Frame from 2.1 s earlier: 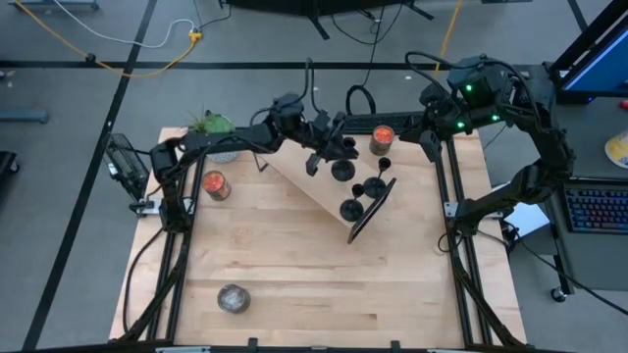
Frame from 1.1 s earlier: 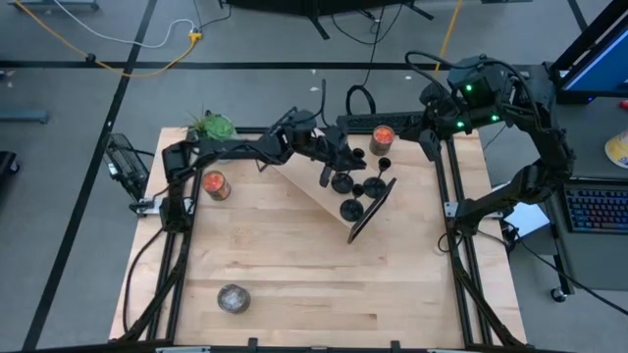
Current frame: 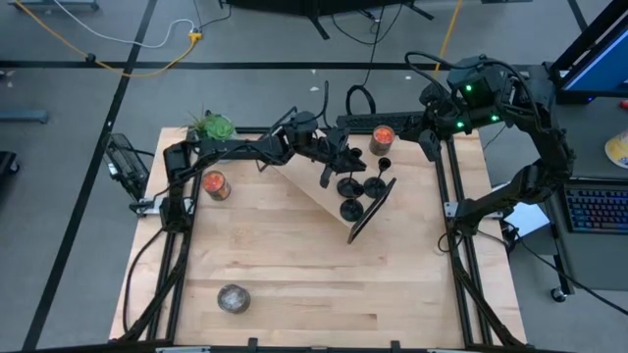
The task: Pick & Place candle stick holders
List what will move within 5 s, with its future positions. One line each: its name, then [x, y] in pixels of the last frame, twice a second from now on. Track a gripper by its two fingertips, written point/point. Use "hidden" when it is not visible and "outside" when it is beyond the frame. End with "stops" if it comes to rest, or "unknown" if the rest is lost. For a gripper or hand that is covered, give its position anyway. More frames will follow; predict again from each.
robot's left gripper: [366, 167]/[365, 169] [366, 165]/[365, 167] [366, 167]/[365, 169] [365, 171]/[364, 173] [363, 172]/[362, 175] [359, 169]/[356, 177] [353, 170]/[350, 179] [329, 170]/[328, 179] [291, 181]/[295, 191] [270, 184]/[276, 195] [242, 187]/[250, 194]
robot's right gripper: [399, 136]/[401, 133] [398, 135]/[400, 132] [397, 135]/[399, 132] [392, 136]/[394, 134] [392, 136]/[394, 134] [392, 137]/[394, 134] [392, 138]/[393, 135] [394, 140]/[395, 137] [420, 133]/[421, 133] [438, 141]/[438, 141] [437, 165]/[437, 165]

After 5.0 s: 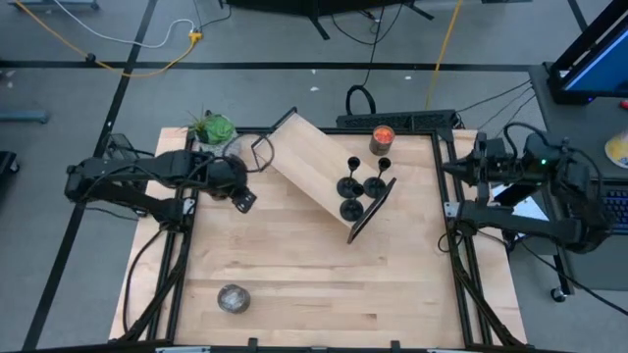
glass holder with orange candle: [216, 185] [216, 185] [216, 185] [216, 185] [216, 185] [216, 185] [216, 185] [216, 185] [217, 187] [226, 194] [258, 182]
robot's left gripper: [242, 187]/[250, 194] [217, 180]/[227, 186] [215, 191]/[225, 197] [219, 184]/[229, 188] [220, 186]/[230, 190] [215, 185]/[226, 189] [214, 187]/[224, 192] [224, 187]/[224, 188] [226, 188]/[226, 188] [234, 198]/[234, 198] [259, 182]/[259, 182]
robot's right gripper: [437, 165]/[437, 165] [434, 178]/[434, 178] [440, 183]/[440, 183] [422, 180]/[422, 180] [422, 167]/[422, 167] stops

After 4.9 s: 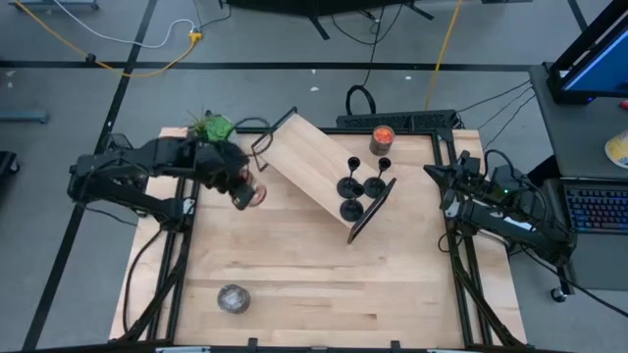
glass holder with orange candle: [250, 190] [291, 149] [293, 133] [293, 124] stops
robot's left gripper: [253, 189]/[253, 189] [294, 154]/[294, 154] [303, 127]/[303, 127] [301, 124]/[301, 124] [301, 125]/[301, 125] [300, 126]/[301, 127] [301, 127]/[302, 128] [298, 126]/[302, 130] [270, 165]/[274, 170] [258, 231]/[262, 239] [239, 266]/[244, 272]

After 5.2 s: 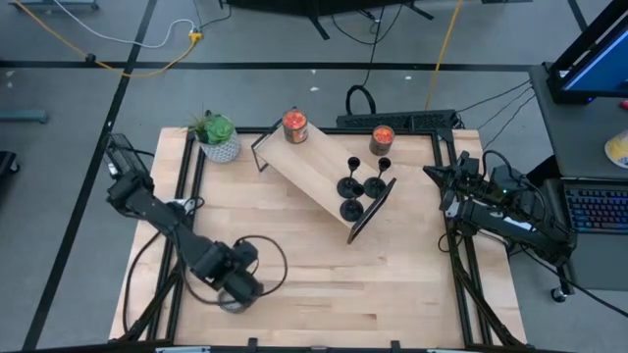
silver-gray glass candle holder: [234, 299] [234, 299] [234, 299] [235, 298] [243, 293] [256, 273] [272, 227] [277, 183] [281, 151] [279, 145] [279, 144]
robot's left gripper: [234, 275]/[240, 280] [224, 280]/[229, 286] [226, 282]/[230, 289] [229, 286]/[229, 286] [230, 286]/[230, 286] [241, 265]/[241, 265] [258, 213]/[258, 213] [268, 171]/[268, 171] [267, 139]/[267, 139] stops

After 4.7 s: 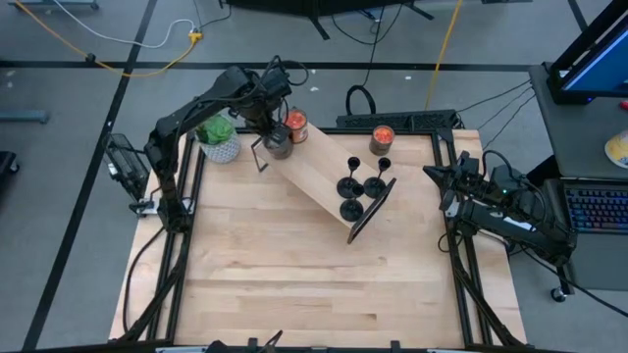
robot's left gripper: [265, 133]/[265, 133] [267, 136]/[267, 136] [265, 139]/[265, 139] [262, 136]/[262, 136] [260, 134]/[264, 137] [255, 130]/[262, 133] [244, 127]/[251, 131] [244, 131]/[250, 136] [245, 151]/[250, 156] [236, 156]/[239, 161] [234, 155]/[237, 160]
robot's right gripper: [422, 167]/[422, 167] [422, 167]/[422, 167] [422, 168]/[422, 168] [422, 168]/[422, 168] [422, 168]/[422, 168] [422, 168]/[422, 168] [425, 163]/[425, 163] [408, 157]/[408, 157] [404, 133]/[404, 133] [402, 126]/[403, 126] [399, 127]/[405, 128]

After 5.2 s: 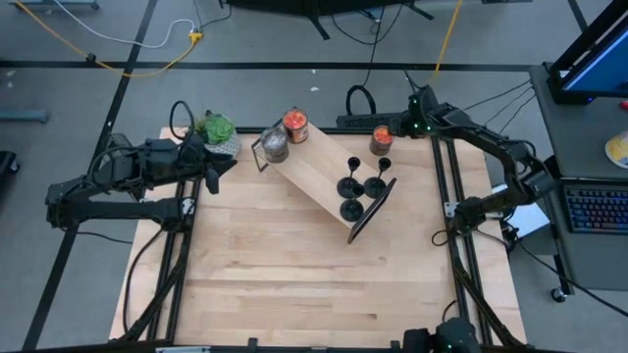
glass holder with orange candle: [382, 140] [382, 140] [382, 140] [381, 140] [381, 139] [382, 136] [382, 124] [382, 94] [353, 104] [339, 115] [335, 126]
robot's left gripper: [234, 155]/[237, 160] [234, 155]/[237, 160] [241, 161]/[245, 166] [240, 165]/[243, 169] [239, 164]/[241, 169] [239, 164]/[241, 169] [239, 164]/[242, 169] [238, 162]/[241, 166] [241, 163]/[244, 167] [246, 165]/[249, 170] [246, 163]/[249, 167]
robot's right gripper: [396, 129]/[404, 130] [388, 131]/[395, 132] [390, 130]/[397, 132] [388, 133]/[395, 134] [389, 133]/[390, 133] [394, 132]/[394, 132] [394, 121]/[394, 121] [397, 88]/[397, 88] [369, 91]/[369, 91] [350, 99]/[350, 99] [342, 109]/[342, 109]

